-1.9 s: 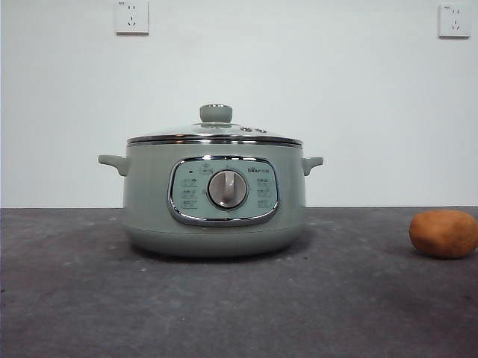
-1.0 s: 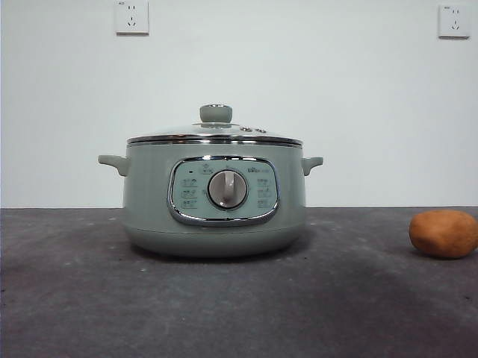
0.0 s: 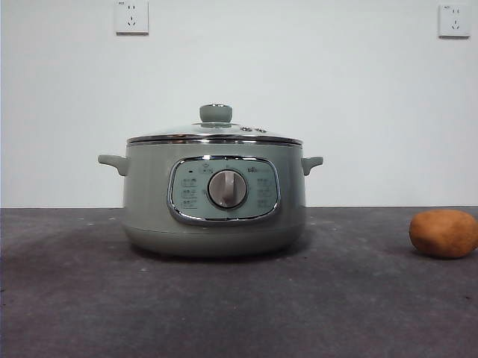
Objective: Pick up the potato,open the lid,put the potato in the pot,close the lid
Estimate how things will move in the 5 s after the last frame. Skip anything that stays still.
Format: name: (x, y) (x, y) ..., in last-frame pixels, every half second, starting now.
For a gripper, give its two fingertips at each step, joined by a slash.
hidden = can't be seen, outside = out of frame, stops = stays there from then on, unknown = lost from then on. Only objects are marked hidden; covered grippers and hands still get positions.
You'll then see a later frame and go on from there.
brown potato: (444, 233) (444, 233) (444, 233) (444, 233) (444, 233) (444, 230) (446, 126) (446, 13) hidden hidden hidden
left gripper: outside (7, 7)/(28, 0) (31, 34)/(56, 0) (36, 42)/(63, 0) (43, 41)/(70, 0) (47, 39)/(73, 0) (70, 35)/(94, 9) (126, 57)/(162, 39) (169, 94)/(215, 79) (192, 118)/(241, 109) (199, 122)/(238, 118)
right gripper: outside (473, 106)/(477, 113) (426, 115)/(477, 129) (399, 167)/(477, 193) (405, 210)/(477, 232) (414, 227)/(475, 247) (417, 127)/(475, 136) (415, 10)/(477, 12) outside outside outside

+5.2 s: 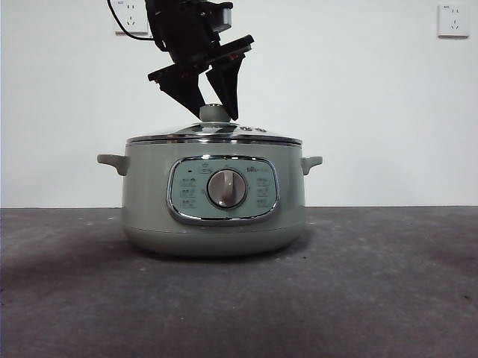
brown potato: hidden hidden (263, 72) (211, 146) hidden hidden hidden hidden hidden hidden hidden
glass pot lid with knob: (215, 130) (186, 74) (100, 15) (49, 19) (49, 19) (71, 18) (122, 25) (182, 39) (205, 75) (210, 107) (213, 123)
left gripper: (204, 119)/(235, 119) (191, 71)/(223, 69) outside (40, 0)/(71, 2) (40, 0)/(71, 2) outside outside (179, 13)/(215, 13) (191, 52)/(227, 53) (199, 86)/(233, 88) (202, 106)/(235, 108)
right gripper: outside outside (238, 66)/(282, 85) (189, 152)/(230, 158) (186, 168)/(241, 176) (180, 88)/(244, 100) outside outside outside outside outside

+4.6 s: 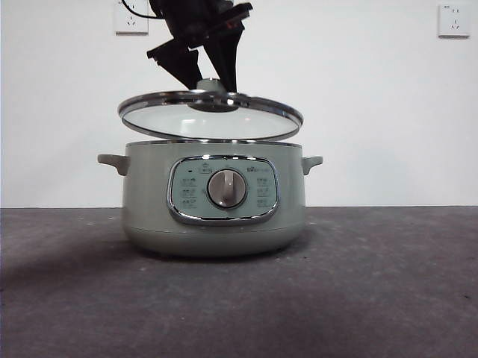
glass pot lid with knob: (211, 114) (214, 125) (215, 129) stops
left gripper: (200, 92)/(235, 95) (202, 110)/(235, 112) (204, 118)/(236, 119) (201, 122)/(240, 120) (188, 64)/(226, 54) outside outside outside outside outside outside

